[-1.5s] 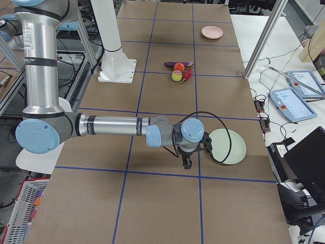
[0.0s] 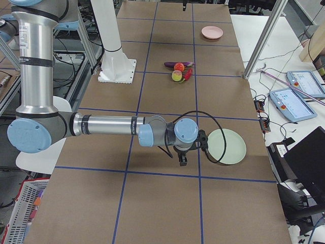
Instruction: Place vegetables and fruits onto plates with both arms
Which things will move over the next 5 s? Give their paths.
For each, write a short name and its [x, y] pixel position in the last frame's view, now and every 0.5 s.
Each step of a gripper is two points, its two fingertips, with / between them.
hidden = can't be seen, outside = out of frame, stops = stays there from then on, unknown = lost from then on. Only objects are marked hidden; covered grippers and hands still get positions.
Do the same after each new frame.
purple eggplant: [178, 65] [178, 65] [178, 65] [178, 65] [179, 65] [185, 60] [191, 56] [197, 43] [204, 28] [211, 27] [215, 28]
robot's left gripper: [184, 10]/[183, 12] [181, 27]/[181, 30] [172, 48]/[170, 52] [170, 59]/[167, 65] [173, 60]/[169, 67] [174, 65]/[171, 70] [182, 58]/[181, 61] [192, 37]/[192, 40] [199, 27]/[200, 29] [207, 27]/[208, 29] [210, 26]/[212, 30]
robot's right gripper: [178, 143]/[181, 160] [177, 143]/[181, 160] [174, 141]/[178, 159] [174, 141]/[178, 158] [175, 139]/[179, 156] [175, 136]/[179, 153] [175, 134]/[179, 152] [175, 132]/[179, 150] [178, 121]/[180, 137] [185, 107]/[186, 122] [187, 92]/[186, 106]

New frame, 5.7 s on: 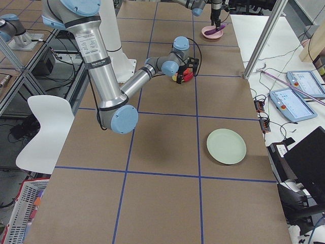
yellow-pink peach: [178, 76] [178, 76] [178, 76] [178, 76] [178, 76] [178, 76] [178, 76] [181, 75] [193, 84] [209, 99] [217, 114]
robot's left gripper: [212, 26]/[216, 31] [211, 29]/[215, 33] [211, 30]/[215, 34] [210, 30]/[215, 34] [210, 30]/[215, 34] [211, 30]/[215, 34] [211, 30]/[215, 34] [211, 30]/[215, 34] [211, 30]/[215, 34] [208, 36]/[212, 40] [205, 42]/[210, 46]
robot's right gripper: [182, 72]/[180, 83] [180, 65]/[174, 74] [180, 66]/[173, 74] [180, 69]/[172, 76] [180, 70]/[172, 78] [180, 71]/[172, 78] [179, 72]/[173, 78] [182, 70]/[176, 76] [192, 76]/[186, 82] [210, 93]/[204, 100] [223, 112]/[217, 118]

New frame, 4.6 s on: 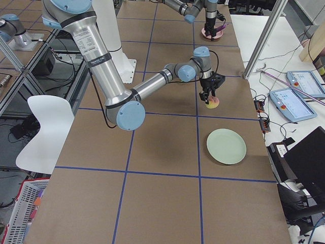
yellow-pink peach: [212, 102] [218, 118] [224, 134] [229, 146] [230, 152] stops
red chili pepper: hidden hidden hidden [188, 77] [188, 77] [188, 77] [190, 76] [193, 74] [205, 62] [214, 46] [216, 35]
robot's left gripper: [207, 37]/[212, 41] [204, 44]/[210, 48] [202, 49]/[208, 53] [196, 60]/[202, 64] [194, 67]/[200, 72] [192, 71]/[197, 76] [191, 74]/[195, 78] [193, 75]/[195, 77] [209, 62]/[211, 64] [220, 43]/[223, 44] [220, 31]/[223, 32]
robot's right gripper: [214, 98]/[208, 104] [224, 116]/[219, 122] [228, 133]/[223, 139] [230, 137]/[224, 144] [233, 134]/[228, 144] [232, 133]/[227, 144] [232, 133]/[227, 144] [231, 133]/[226, 143] [229, 118]/[223, 130] [215, 94]/[209, 105] [204, 82]/[197, 92]

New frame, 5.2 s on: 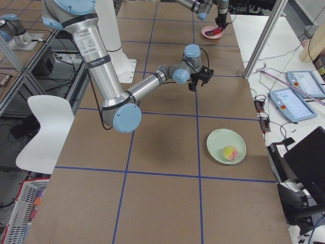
red pomegranate: hidden hidden hidden hidden [181, 70] [181, 70] [181, 70] [182, 69] [182, 69] [184, 71] [200, 81]
robot's right gripper: [202, 81]/[195, 91] [200, 81]/[193, 90] [193, 75]/[186, 85] [183, 64]/[175, 73] [182, 62]/[173, 70] [184, 63]/[175, 71] [185, 64]/[176, 71] [185, 65]/[176, 72] [185, 66]/[177, 72] [186, 65]/[179, 71] [201, 72]/[194, 79]

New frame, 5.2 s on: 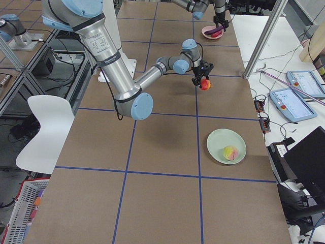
red pomegranate: [205, 84] [213, 104] [220, 125] [225, 136] [225, 137] [226, 137] [226, 137] [226, 135] stops
robot's left gripper: [217, 28]/[224, 32] [215, 32]/[222, 35] [215, 33]/[222, 36] [215, 33]/[222, 37] [214, 34]/[222, 37] [214, 34]/[222, 37] [214, 34]/[222, 37] [214, 33]/[222, 36] [210, 29]/[217, 32] [202, 24]/[206, 28] [194, 19]/[195, 24]
robot's right gripper: [208, 80]/[201, 88] [226, 111]/[220, 119] [227, 128]/[221, 135] [226, 133]/[220, 140] [226, 134]/[220, 141] [227, 133]/[220, 141] [228, 132]/[221, 141] [230, 127]/[224, 137] [220, 119]/[215, 130] [206, 115]/[204, 128] [200, 124]/[202, 138]

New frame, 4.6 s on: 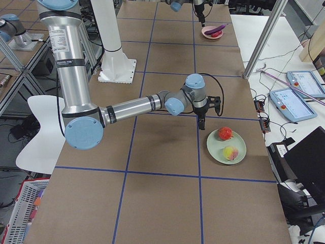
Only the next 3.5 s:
robot's left gripper: [200, 22]/[203, 27] [192, 17]/[193, 22] [187, 8]/[187, 13] [186, 0]/[186, 5] [186, 0]/[186, 5] outside/[186, 3] stops
robot's right gripper: [204, 117]/[203, 129] [199, 126]/[202, 140] [196, 134]/[200, 150] [194, 138]/[198, 154] stops

